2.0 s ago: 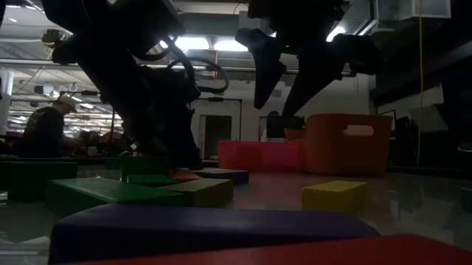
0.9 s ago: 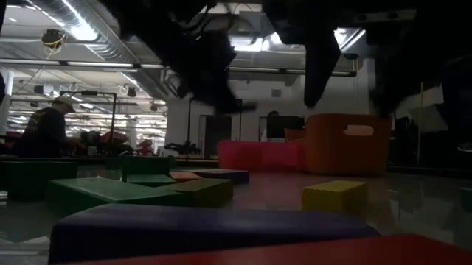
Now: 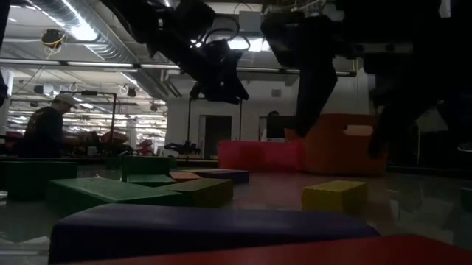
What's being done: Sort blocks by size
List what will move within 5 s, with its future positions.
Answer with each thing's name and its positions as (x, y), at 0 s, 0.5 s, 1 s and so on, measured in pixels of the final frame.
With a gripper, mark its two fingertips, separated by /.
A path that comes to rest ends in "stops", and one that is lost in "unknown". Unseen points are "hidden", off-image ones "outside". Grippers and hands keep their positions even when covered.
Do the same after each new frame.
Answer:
yellow rectangular block: (334, 197) (295, 168) (255, 139) (232, 121) hidden hidden hidden hidden hidden hidden hidden
robot's left gripper: (240, 102)/(247, 98) (203, 83)/(206, 78) (144, 90)/(143, 83) (141, 87)/(140, 80) (138, 105)/(142, 105) (135, 120)/(140, 121) (122, 139)/(125, 141) (119, 152)/(119, 153) (115, 164)/(115, 167) (174, 142)/(177, 137) (268, 85)/(270, 80)
robot's right gripper: (362, 135)/(293, 119) (338, 198)/(291, 185) (244, 143)/(234, 136) (244, 117)/(240, 112) (254, 127)/(251, 123) (253, 128)/(249, 124) (262, 132)/(255, 125) (272, 136)/(264, 129) (271, 122)/(263, 116) (284, 73)/(275, 68) (322, 56)/(307, 54)

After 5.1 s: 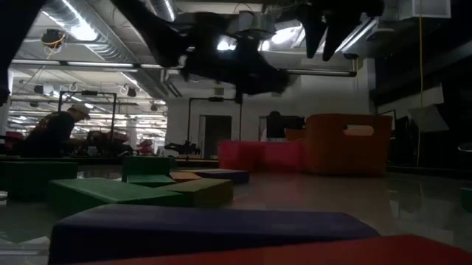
yellow block: hidden hidden hidden hidden hidden hidden hidden hidden (285, 107) (252, 131) (247, 140)
robot's left gripper: (284, 86)/(287, 81) (315, 102)/(322, 96) (307, 84)/(311, 74) (286, 53)/(287, 41) (282, 35)/(281, 21) (281, 32)/(280, 20) outside (204, 16)/(204, 13) (177, 80)/(177, 80) (177, 110)/(177, 110) (175, 141)/(177, 143)
robot's right gripper: (326, 53)/(311, 51) (372, 27)/(347, 30) outside outside outside outside outside (441, 96)/(424, 92) (275, 105)/(268, 102) (254, 117)/(249, 113) (271, 108)/(265, 104)

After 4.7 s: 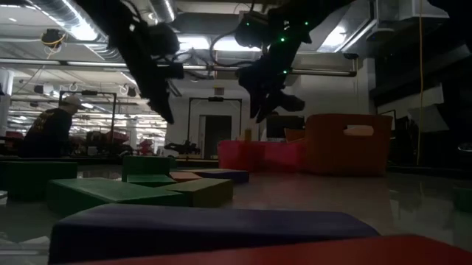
green block: (168, 163) (168, 163) (181, 156) (193, 149) hidden hidden hidden hidden hidden hidden hidden
robot's left gripper: (172, 123)/(172, 124) (170, 156)/(172, 158) (170, 167)/(173, 169) (201, 153)/(203, 148) (268, 89)/(268, 84) (318, 89)/(323, 86) (301, 83)/(309, 77) (114, 65)/(113, 52) (54, 82)/(43, 60) (40, 133)/(39, 115) (40, 171)/(41, 160)
robot's right gripper: (258, 117)/(254, 113) (280, 97)/(275, 93) (294, 86)/(288, 83) (329, 95)/(318, 93) (358, 100)/(345, 99) (405, 88)/(388, 86) (449, 73)/(426, 72) (444, 64)/(420, 62) (438, 52)/(412, 52) (437, 34)/(409, 37) (436, 33)/(408, 36)

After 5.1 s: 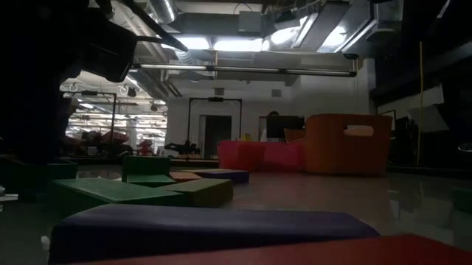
large dark green block: (40, 180) (85, 140) (130, 100) (176, 60) hidden hidden hidden hidden hidden hidden hidden
robot's left gripper: (41, 172)/(41, 161) (46, 180)/(47, 171) (43, 175)/(43, 172) (178, 73)/(181, 61) (282, 78)/(284, 74) (306, 90)/(310, 87) (309, 102)/(318, 95) (285, 108)/(289, 101) (283, 107)/(285, 99) (283, 106)/(285, 98) (276, 112)/(277, 104)
robot's right gripper: (436, 33)/(408, 36) (436, 33)/(408, 36) (441, 38)/(412, 40) outside/(454, 47) outside/(464, 44) outside/(459, 50) outside outside outside outside outside

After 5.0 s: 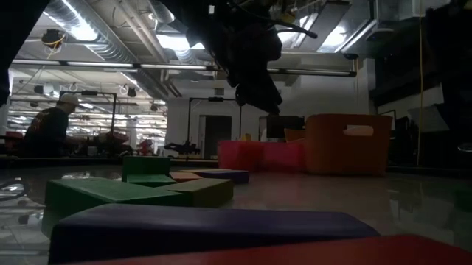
flat red block: hidden hidden hidden (417, 157) (361, 145) (304, 134) (270, 126) (267, 125) hidden hidden hidden
robot's left gripper: (276, 112)/(277, 104) (275, 112)/(276, 104) (261, 72)/(260, 62) (191, 49)/(189, 40) (134, 83)/(133, 74) (127, 95)/(124, 85) (41, 94)/(34, 74) outside outside outside outside
robot's right gripper: outside outside outside (420, 156)/(413, 148) (291, 107)/(289, 102) (268, 122)/(268, 119) (272, 125)/(271, 122) (267, 123)/(266, 120) stops

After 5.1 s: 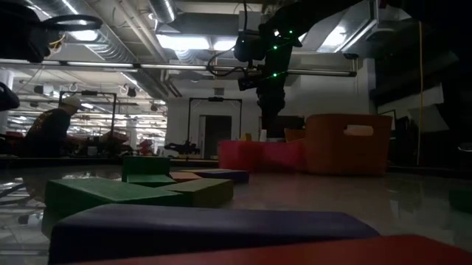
red block: hidden hidden (28, 159) (198, 96) (269, 93) (322, 97) hidden hidden hidden hidden hidden
robot's left gripper: outside outside (25, 169)/(16, 167) (204, 98)/(206, 95) (286, 82)/(290, 78) (324, 95)/(329, 92) (323, 98)/(333, 91) (270, 63)/(274, 55) (216, 37)/(214, 23) (184, 55)/(178, 38) (183, 40)/(175, 21)
robot's right gripper: (265, 124)/(265, 119) (265, 124)/(265, 119) (266, 95)/(264, 91) (292, 55)/(285, 53) (334, 31)/(325, 31) (446, 37)/(421, 41) outside/(445, 55) (374, 79)/(350, 75) (319, 99)/(295, 87) (258, 101)/(240, 88) (241, 163)/(220, 146)

